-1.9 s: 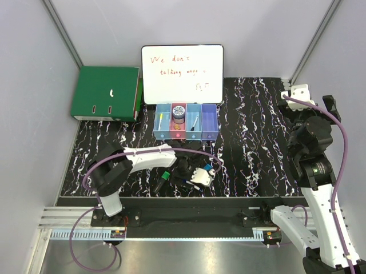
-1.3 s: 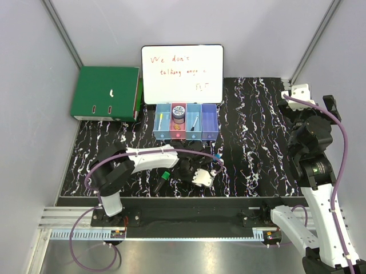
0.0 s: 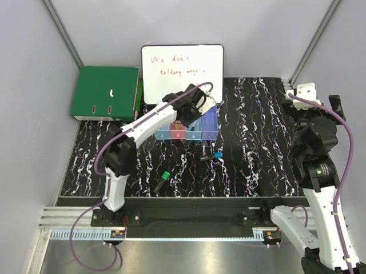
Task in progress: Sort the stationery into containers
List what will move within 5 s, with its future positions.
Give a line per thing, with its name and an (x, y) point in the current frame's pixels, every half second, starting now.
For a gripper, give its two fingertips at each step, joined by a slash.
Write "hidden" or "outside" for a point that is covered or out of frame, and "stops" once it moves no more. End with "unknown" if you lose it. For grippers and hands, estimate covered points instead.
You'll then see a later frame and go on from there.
black highlighter with green cap: (162, 182) (162, 182) (162, 182) (162, 182) (162, 182) (162, 182) (162, 182) (160, 183) (160, 181) (172, 155) (191, 125)
robot's left gripper: (188, 122)/(188, 123) (192, 122)/(193, 122) (191, 127)/(192, 127) (189, 123)/(195, 125) (173, 126)/(181, 130) (158, 159)/(172, 167) (161, 170)/(174, 179) (161, 174)/(170, 179) (164, 176)/(166, 178) (172, 150)/(176, 152) (197, 109)/(201, 111)
robot's right gripper: (305, 101)/(337, 98) (304, 102)/(336, 99) (302, 104)/(334, 101) (301, 106)/(332, 102) (304, 104)/(336, 101) (306, 102)/(339, 99) (307, 103)/(340, 100) (306, 102)/(339, 99) (309, 100)/(342, 97) (307, 101)/(341, 97) (273, 123)/(300, 113)

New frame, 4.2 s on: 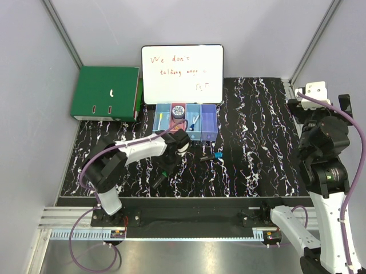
black highlighter with green cap: (161, 180) (183, 131) (199, 120) (211, 102) (220, 103) (226, 103) (226, 104) (225, 102) (215, 103) (209, 113) (209, 119)
robot's left gripper: (165, 172)/(168, 174) (187, 122)/(190, 123) (201, 111)/(204, 111) (211, 90)/(214, 90) (223, 94)/(225, 94) (227, 95)/(229, 95) (225, 93)/(229, 93) (195, 86)/(206, 86) (163, 95)/(179, 100) (157, 97)/(173, 102) (154, 98)/(171, 105)
robot's right gripper: (309, 101)/(342, 98) (296, 109)/(327, 103) (247, 134)/(268, 123) (223, 123)/(235, 116) (215, 117)/(226, 108) (217, 112)/(225, 106) (224, 106)/(225, 106) (225, 105)/(225, 105) (214, 106)/(214, 106) (209, 116)/(209, 116) (208, 122)/(210, 122)

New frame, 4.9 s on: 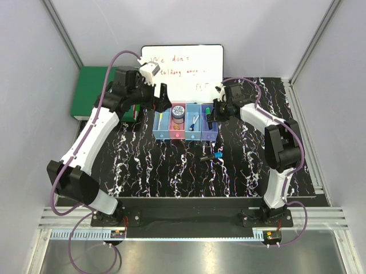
black highlighter with blue cap: (211, 156) (211, 156) (211, 156) (211, 156) (211, 156) (211, 156) (211, 156) (212, 155) (215, 145) (213, 114) (207, 115)
robot's left gripper: (154, 98)/(171, 104) (153, 100)/(170, 107) (153, 103)/(168, 112) (165, 116)/(175, 133) (199, 139)/(202, 157) (204, 147)/(207, 164) (208, 151)/(211, 161) (211, 155)/(211, 157) (216, 145)/(217, 148) (211, 115)/(215, 116) (204, 115)/(208, 116)
robot's right gripper: (209, 121)/(209, 121) (207, 122)/(211, 123) (205, 117)/(212, 116) (216, 113)/(225, 107) (236, 109)/(248, 102) (242, 101)/(256, 94) (245, 98)/(260, 92) (247, 96)/(263, 90) (259, 92)/(277, 88) (259, 94)/(277, 90) (258, 96)/(275, 92)

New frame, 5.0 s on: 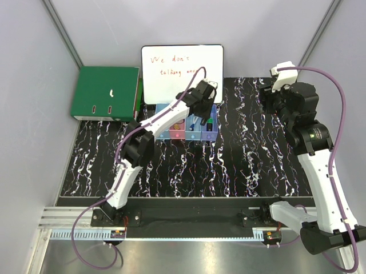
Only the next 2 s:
robot's left gripper: (204, 115)/(208, 116) (206, 113)/(210, 114) (205, 115)/(211, 116) (205, 115)/(213, 117) (178, 92)/(197, 99)
robot's right gripper: (258, 96)/(275, 92) (258, 96)/(275, 92) (259, 97)/(276, 93) (258, 98)/(276, 94) (249, 106)/(273, 97)

